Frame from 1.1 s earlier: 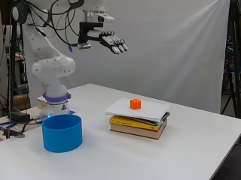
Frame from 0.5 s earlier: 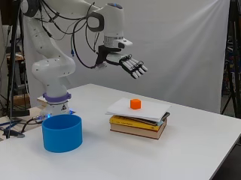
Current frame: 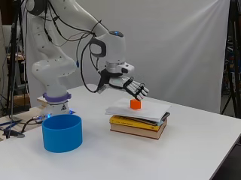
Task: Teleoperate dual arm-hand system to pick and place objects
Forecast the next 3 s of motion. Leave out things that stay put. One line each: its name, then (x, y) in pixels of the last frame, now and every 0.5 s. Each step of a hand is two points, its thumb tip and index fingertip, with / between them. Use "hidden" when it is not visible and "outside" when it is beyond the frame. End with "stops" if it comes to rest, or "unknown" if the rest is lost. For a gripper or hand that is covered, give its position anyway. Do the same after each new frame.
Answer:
orange cube: (136, 104) (132, 80) (128, 57) (93, 66) (69, 90) (65, 112) (61, 133)
five-fingered robot hand: (138, 89)/(148, 92) (131, 71)/(141, 72) (124, 53)/(134, 53) (92, 64)/(101, 65) (79, 79)/(84, 84) (88, 83)/(89, 92) (97, 88)/(95, 100)

